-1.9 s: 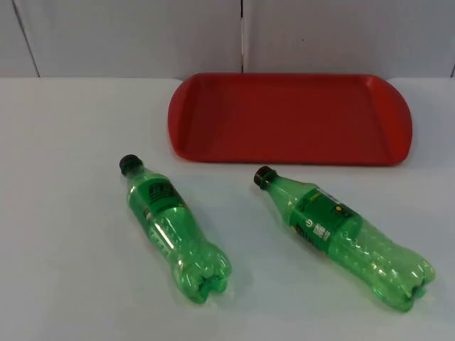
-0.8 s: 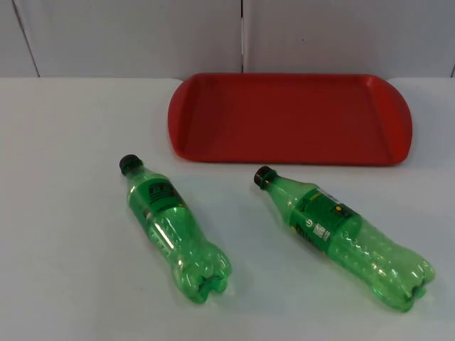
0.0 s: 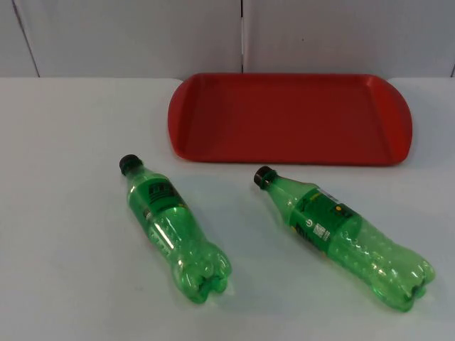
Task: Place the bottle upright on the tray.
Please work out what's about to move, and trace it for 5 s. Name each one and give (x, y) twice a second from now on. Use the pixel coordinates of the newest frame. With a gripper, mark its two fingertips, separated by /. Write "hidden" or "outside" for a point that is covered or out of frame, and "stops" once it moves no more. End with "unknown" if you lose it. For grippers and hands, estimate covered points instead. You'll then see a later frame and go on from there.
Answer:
robot's left gripper: outside outside outside outside/(58, 81) (68, 135)/(155, 107) (114, 188)/(188, 160) (135, 215)/(201, 186) (132, 218)/(195, 188) (140, 228)/(199, 195) (141, 236)/(199, 203) (143, 231)/(201, 199)

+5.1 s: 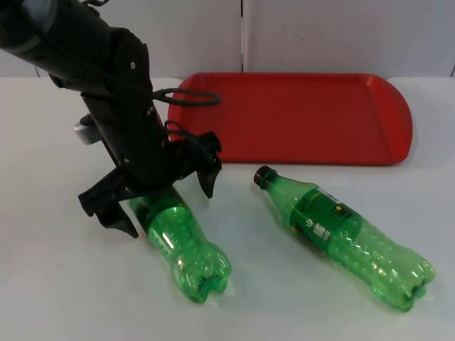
green plastic bottle: (176, 231) (176, 231) (176, 231) (170, 231) (167, 228) (179, 140) (218, 31) hidden (220, 7) (228, 15) (240, 28)
robot's left gripper: (143, 230)/(201, 199) (128, 222)/(189, 196) (128, 229)/(187, 204) (129, 228)/(186, 204) (140, 224)/(173, 211) (159, 136)/(191, 119) outside outside outside outside outside

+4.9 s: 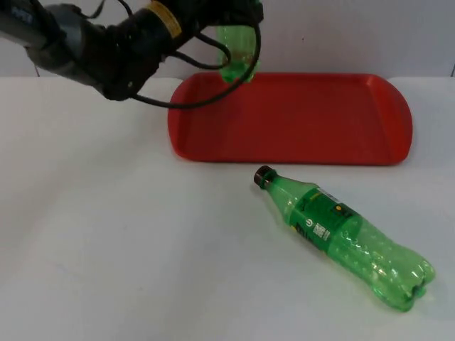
green plastic bottle: (238, 25) (252, 49) (249, 64) stops
robot's left gripper: outside (253, 15)/(277, 24) (251, 31)/(274, 39) (258, 35)/(280, 45) (254, 36)/(286, 51) (250, 31)/(291, 50) (248, 38)/(284, 60) (244, 57)/(275, 78) (208, 66)/(236, 87) (141, 26)/(178, 48) outside

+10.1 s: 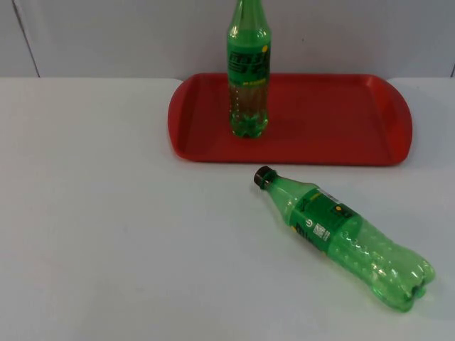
robot's right gripper: outside outside outside outside outside outside outside outside outside (398, 77)/(453, 65) (319, 149)/(365, 121)

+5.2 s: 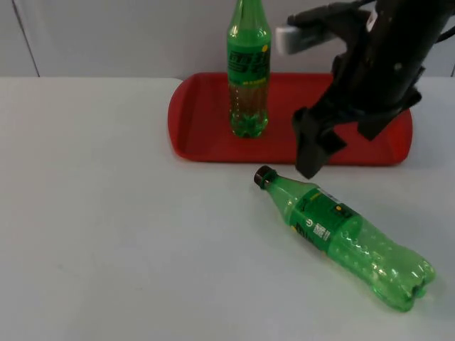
green plastic bottle: (348, 239) (348, 239) (348, 239) (348, 238) (350, 237) (347, 220) (342, 200) (339, 188) (335, 197) (328, 127) (368, 46)
robot's right gripper: (306, 170)/(352, 141) (291, 200)/(335, 168) (288, 229)/(330, 197) (285, 238)/(326, 208) (293, 233)/(319, 213) (294, 233)/(318, 213) (292, 209)/(318, 190) (296, 171)/(324, 152) (288, 198)/(316, 179) (287, 115)/(317, 97) outside

